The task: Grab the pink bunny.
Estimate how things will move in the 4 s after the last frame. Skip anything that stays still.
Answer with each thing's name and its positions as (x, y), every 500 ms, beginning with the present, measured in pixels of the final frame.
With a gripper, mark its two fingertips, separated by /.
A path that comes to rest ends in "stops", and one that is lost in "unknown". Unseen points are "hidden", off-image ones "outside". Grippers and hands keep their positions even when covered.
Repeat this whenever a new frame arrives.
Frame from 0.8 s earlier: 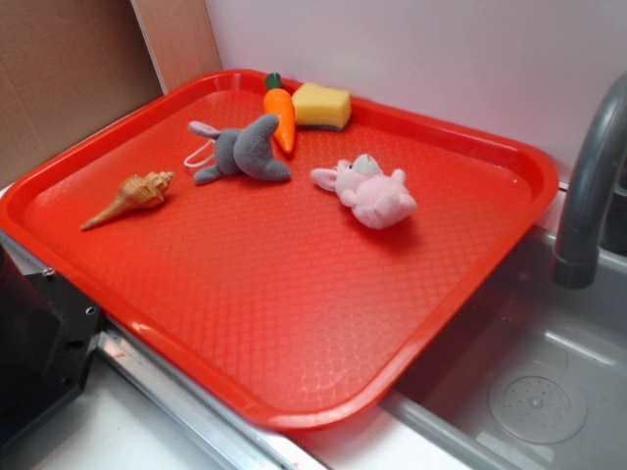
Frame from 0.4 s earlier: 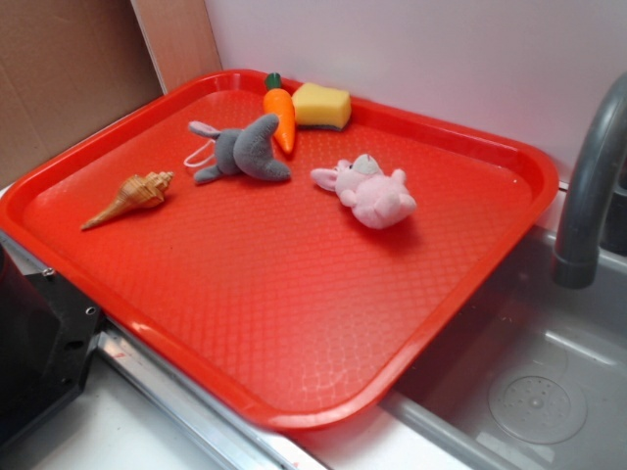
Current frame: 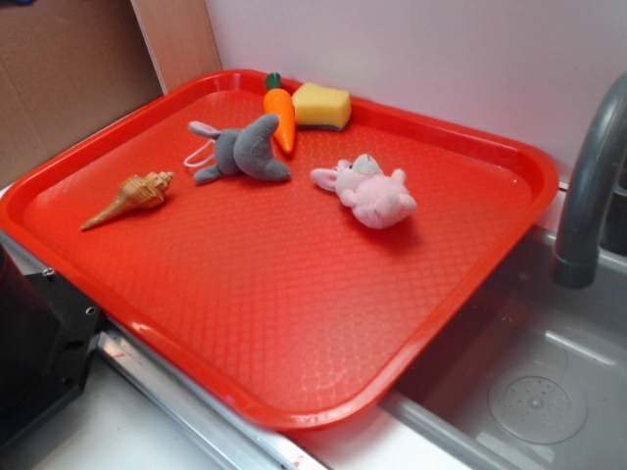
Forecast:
pink plush bunny: (370, 193) (370, 193) (370, 193) (370, 192) (367, 190) (362, 188) (325, 153) (241, 69) (191, 19)
robot's right gripper: (44, 10)/outside (149, 63)/(245, 25) (257, 136)/(338, 92) (328, 200)/(403, 170) (343, 227)/(409, 205) (351, 222)/(390, 210) (323, 189)/(363, 190) (228, 78)/(265, 83) (90, 43)/(121, 45)

